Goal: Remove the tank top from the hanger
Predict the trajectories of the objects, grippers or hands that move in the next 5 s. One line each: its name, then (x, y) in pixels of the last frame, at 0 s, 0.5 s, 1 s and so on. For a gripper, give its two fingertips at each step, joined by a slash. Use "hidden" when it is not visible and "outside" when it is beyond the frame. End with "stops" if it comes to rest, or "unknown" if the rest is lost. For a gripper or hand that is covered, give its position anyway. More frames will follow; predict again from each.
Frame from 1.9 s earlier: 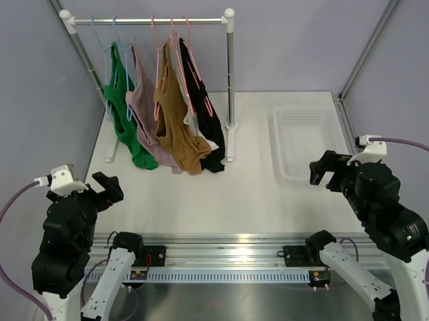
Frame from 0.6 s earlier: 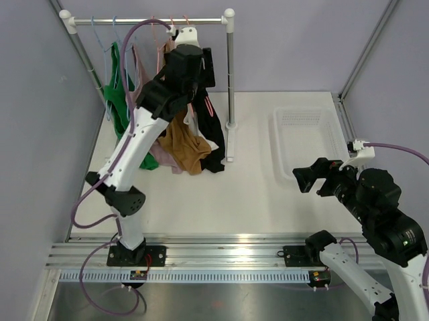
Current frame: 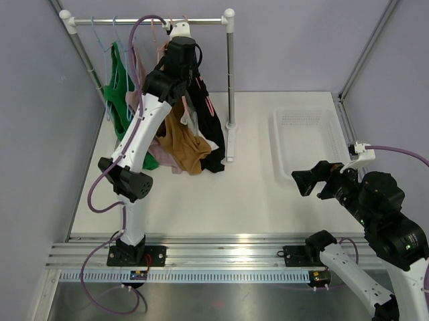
black tank top: (206, 117) (206, 117) (206, 117) (206, 116) (206, 115) (206, 114) (206, 148) (212, 173) (215, 174) (219, 170) (223, 171)
pink hanger: (196, 70) (196, 70) (196, 70) (195, 71) (194, 71) (192, 72) (200, 136) (209, 171) (211, 171) (211, 175) (214, 173)
robot's left gripper: (183, 67)/(191, 65) (182, 71)/(193, 70) (183, 57)/(196, 55) (196, 68)/(202, 68) (198, 67)/(198, 67) (193, 67)/(193, 67) (199, 139)/(199, 139) (215, 180)/(215, 180) (214, 176)/(214, 176) (210, 179)/(210, 179) (210, 187)/(210, 187)
robot's right gripper: (294, 172)/(317, 170) (289, 171)/(313, 169) (289, 171)/(312, 169) (289, 171)/(313, 169) (289, 171)/(312, 168) (288, 171)/(312, 168) (264, 169)/(281, 162) (235, 159)/(248, 155) (241, 157)/(242, 157) (262, 150)/(262, 150) (276, 146)/(276, 146)

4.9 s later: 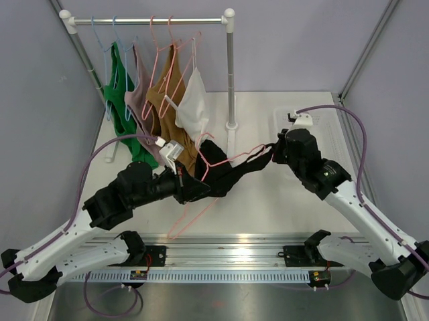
black tank top: (223, 170) (226, 179) (230, 188) (234, 196) (235, 197) (235, 197) (235, 197) (235, 197) (233, 197) (229, 184) (267, 139)
pink hanger: (213, 179) (217, 136) (212, 106) (200, 105) (206, 92) (204, 68) stops
robot's left gripper: (210, 187)/(210, 187) (214, 173)/(214, 173) (218, 121)/(219, 121) (199, 128)/(199, 128) (206, 96)/(207, 96) (205, 69)/(205, 69) (207, 67)/(207, 66) (179, 78)/(206, 75) (126, 139)/(152, 133) (115, 168)/(142, 164) (108, 172)/(136, 166)
robot's right gripper: (275, 146)/(275, 146) (281, 149)/(281, 149) (275, 170)/(275, 170) (250, 181)/(269, 175) (256, 181)/(275, 173) (261, 180)/(279, 172) (261, 182)/(279, 173) (238, 178)/(257, 175) (227, 200)/(247, 193) (234, 191)/(234, 191) (278, 107)/(278, 107)

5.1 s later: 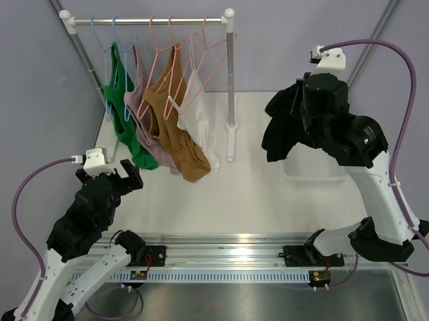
black tank top: (290, 121) (309, 154) (306, 158) stops
white tank top: (196, 114) (196, 114) (196, 114) (196, 114) (196, 114) (195, 113) (186, 111) (181, 152) (192, 170) stops
pink hanger: (179, 67) (179, 67) (179, 67) (179, 67) (179, 67) (176, 64) (158, 71) (154, 137) (179, 179) stops
robot's left gripper: (108, 172)/(136, 166) (106, 164)/(134, 158) (129, 118)/(160, 115) (151, 76)/(177, 75) (168, 76)/(175, 76) (173, 73)/(173, 73) (157, 71)/(157, 71) (147, 150)/(147, 150) (173, 192)/(173, 192) stops
robot's right gripper: (302, 94)/(302, 94) (312, 126)/(317, 127) (291, 126)/(317, 131) (275, 150)/(294, 151) (271, 157)/(288, 155) (270, 159)/(286, 156) (271, 158)/(287, 155) (264, 156)/(276, 149) (218, 169)/(229, 163) (215, 160)/(221, 158) (216, 156)/(219, 155)

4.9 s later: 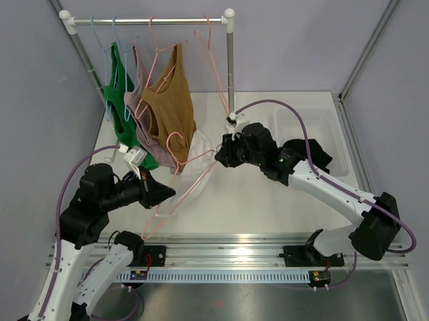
white tank top: (192, 171) (192, 171) (199, 170) (209, 172) (226, 186) (236, 194) stops
pink hanger: (181, 181) (181, 181) (187, 181) (190, 153) (167, 102) (167, 111) (182, 115) (190, 78) (193, 73) (195, 67) (197, 66)
robot's left gripper: (175, 191)/(175, 191) (173, 191)/(173, 191) (178, 197)/(178, 197) (178, 176)/(178, 176) (176, 134)/(176, 134) (169, 129)/(169, 129) (183, 123)/(183, 123) (190, 80)/(190, 80) (188, 70)/(188, 70) (173, 77)/(199, 77) (134, 107)/(162, 105)
robot's right gripper: (216, 157)/(221, 155) (225, 149)/(225, 149) (253, 135)/(253, 135) (266, 141)/(266, 141) (257, 157)/(257, 157) (242, 172)/(260, 163) (243, 172)/(261, 164) (245, 174)/(264, 165) (246, 174)/(264, 166) (239, 174)/(260, 169) (234, 200)/(255, 193)

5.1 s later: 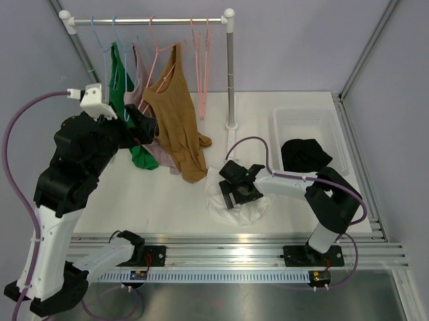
white tank top: (238, 196) (239, 185) (291, 150) (304, 148) stops
brown tank top: (176, 120) (176, 120) (176, 120) (176, 120) (176, 120) (176, 120) (176, 120) (177, 120) (175, 120) (168, 124) (169, 169)
pink hanger: (160, 67) (160, 67) (160, 67) (160, 67) (160, 67) (160, 67) (159, 67) (158, 67) (156, 68) (146, 83) (145, 156)
robot's left gripper: (127, 122)/(155, 119) (111, 154)/(140, 151) (110, 161)/(139, 157) (108, 151)/(137, 147) (125, 107)/(155, 104) (128, 78)/(157, 78) (143, 71)/(165, 71) (156, 71)/(156, 71) (154, 66)/(154, 66) (144, 85)/(144, 85) (142, 166)/(142, 166)
robot's right gripper: (233, 205)/(252, 198) (242, 185)/(242, 185) (298, 127)/(298, 127) (294, 128)/(318, 133) (283, 124)/(305, 129) (269, 148)/(285, 150) (272, 153)/(287, 152) (270, 156)/(284, 154) (271, 156)/(285, 154) (271, 155)/(285, 152) (252, 161)/(263, 160)

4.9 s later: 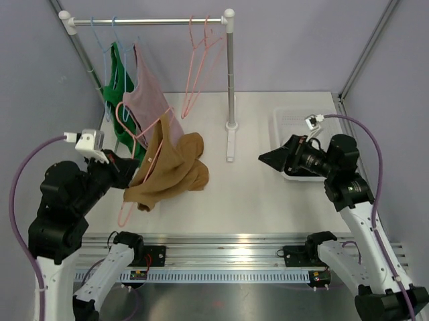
brown tank top: (168, 169) (176, 176) (183, 183) (186, 182) (193, 179) (201, 182) (213, 194) (245, 200) stops
pink hanger: (204, 66) (207, 66) (210, 66) stops
pink hanger: (143, 154) (163, 173) (180, 190) (183, 190) (189, 187) (196, 166) (189, 123) (155, 115) (165, 119) (170, 79) (175, 65)
robot's left gripper: (139, 159)/(139, 159) (167, 190)/(167, 190) (180, 190)/(180, 190) (183, 191)/(184, 191) (185, 192)/(185, 192) (189, 176)/(189, 176) (183, 148)/(183, 148) (157, 133)/(158, 133) (170, 116)/(170, 116) (173, 75)/(173, 75) (177, 61)/(177, 61)
robot's right gripper: (259, 157)/(270, 155) (218, 178)/(230, 172) (213, 176)/(224, 172) (218, 171)/(218, 171) (251, 153)/(251, 153) (254, 159)/(254, 159) (256, 177)/(256, 177) (257, 179)/(261, 177) (247, 182)/(264, 174) (249, 184)/(266, 175) (246, 186)/(262, 179)

